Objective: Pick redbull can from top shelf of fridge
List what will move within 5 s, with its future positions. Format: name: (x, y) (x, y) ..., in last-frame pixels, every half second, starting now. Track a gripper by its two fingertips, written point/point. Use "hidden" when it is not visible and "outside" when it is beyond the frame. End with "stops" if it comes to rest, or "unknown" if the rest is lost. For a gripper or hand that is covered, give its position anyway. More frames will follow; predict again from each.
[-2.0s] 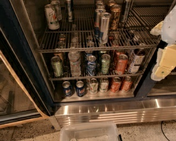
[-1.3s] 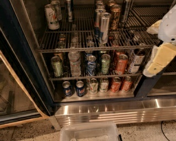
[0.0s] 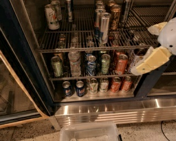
robot gripper with yellow fingers: (132, 71)/(149, 29) (127, 64)/(147, 24) (122, 58)/(146, 19) (116, 53)/(143, 13) (110, 48)/(139, 8) (109, 48)/(139, 8) (106, 47)/(139, 10) (105, 44)/(142, 17) (97, 39)/(135, 17) (93, 32)/(131, 10) (90, 30)/(127, 9)

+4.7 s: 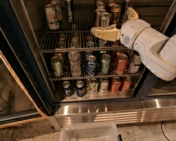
robot gripper with yellow fingers: (92, 30)/(129, 8) (89, 30)/(126, 9) (86, 29)/(123, 10) (84, 29)/(121, 11) (85, 30)/(121, 13) (86, 31)/(122, 15) (86, 31)/(121, 16) (87, 30)/(118, 17) (93, 26)/(110, 19) (95, 25)/(108, 20) (95, 24)/(108, 20)

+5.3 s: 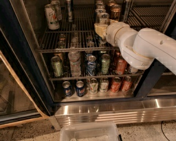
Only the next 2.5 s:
silver and blue Red Bull can: (103, 28) (105, 26) (106, 24) (104, 24) (104, 26) (104, 28)
robot gripper with yellow fingers: (95, 24)/(108, 20) (97, 22)/(109, 18) (97, 20)/(111, 15) (96, 20)/(110, 15) (95, 22)/(110, 17) (95, 24)/(110, 18)

